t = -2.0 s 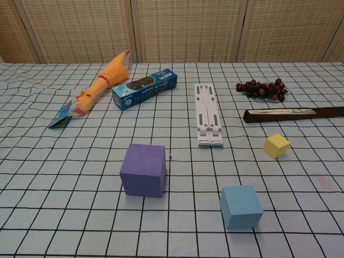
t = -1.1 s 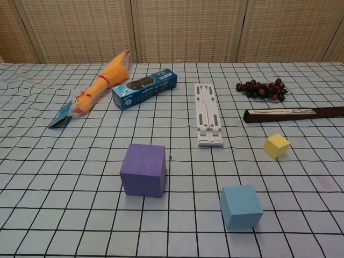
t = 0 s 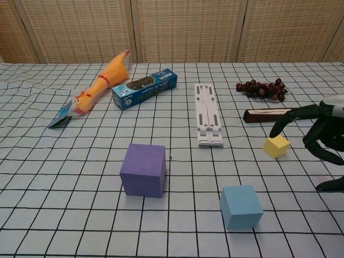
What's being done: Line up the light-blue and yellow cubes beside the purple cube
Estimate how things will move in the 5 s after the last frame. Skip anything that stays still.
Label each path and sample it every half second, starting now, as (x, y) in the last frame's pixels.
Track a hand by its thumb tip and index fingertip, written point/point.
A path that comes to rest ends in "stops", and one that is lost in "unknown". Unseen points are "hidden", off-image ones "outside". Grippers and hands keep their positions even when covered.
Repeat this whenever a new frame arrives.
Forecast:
black and silver robot hand: (317, 188)/(271, 136) (293, 206)/(257, 159) (280, 220)/(250, 179) (277, 227)/(253, 190) (272, 225)/(254, 193) (268, 222)/(255, 193) (265, 219)/(255, 192) (266, 207)/(261, 182) (268, 219)/(243, 177) (264, 221)/(242, 183) (261, 216)/(248, 183)

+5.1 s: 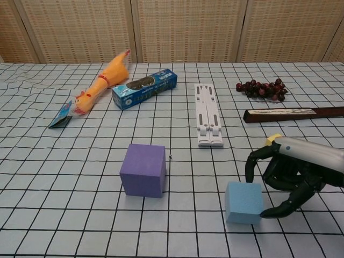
light-blue cube: (244, 203) (233, 175) (210, 170) (195, 169) (186, 170) (180, 172) (177, 175) stops
black and silver robot hand: (261, 214)/(249, 182) (248, 186)/(240, 156) (224, 177)/(217, 151) (207, 174)/(202, 150) (197, 175)/(192, 152) (192, 177)/(187, 154) (189, 180)/(183, 157) (189, 179)/(180, 154) (195, 174)/(179, 142) (206, 166)/(193, 152) (206, 159)/(198, 167)

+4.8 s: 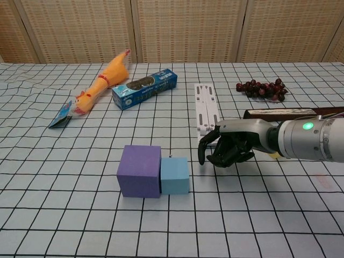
yellow cube: (276, 146) hidden hidden (276, 146) (276, 146) (276, 146) (277, 147) (280, 148) (281, 150) (274, 147) (251, 146)
black and silver robot hand: (208, 158)/(202, 163) (203, 160)/(193, 173) (198, 161)/(188, 173) (208, 149)/(196, 151) (250, 143)/(229, 119) (285, 151)/(256, 115) (292, 159)/(273, 136) (293, 160)/(275, 138) (294, 155)/(281, 138) (285, 150)/(277, 136) (263, 149)/(255, 134)

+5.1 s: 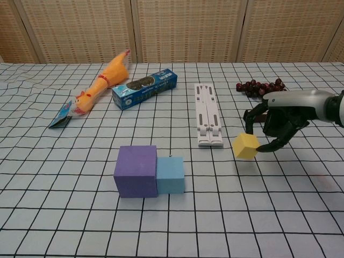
yellow cube: (246, 146) (223, 162) (216, 169) (208, 174) (201, 174) (197, 175) stops
black and silver robot hand: (257, 149)/(249, 134) (235, 165)/(226, 149) (227, 171)/(219, 156) (219, 177)/(212, 162) (212, 176)/(205, 161) (207, 178)/(201, 163) (209, 179)/(198, 163) (214, 181)/(198, 160) (230, 173)/(215, 157) (228, 171)/(220, 169) (224, 175)/(215, 173)

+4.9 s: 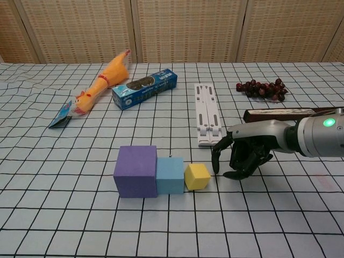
yellow cube: (197, 176) (197, 176) (195, 175) (193, 175) (193, 176) (192, 177) (192, 177) (191, 177) (190, 178) stops
black and silver robot hand: (224, 175)/(216, 173) (221, 175)/(213, 174) (217, 177)/(208, 174) (217, 177)/(207, 174) (216, 177)/(205, 174) (221, 177)/(210, 174) (217, 179)/(205, 174) (216, 180)/(202, 175) (217, 181)/(203, 175) (244, 169)/(229, 160) (318, 133)/(302, 106)

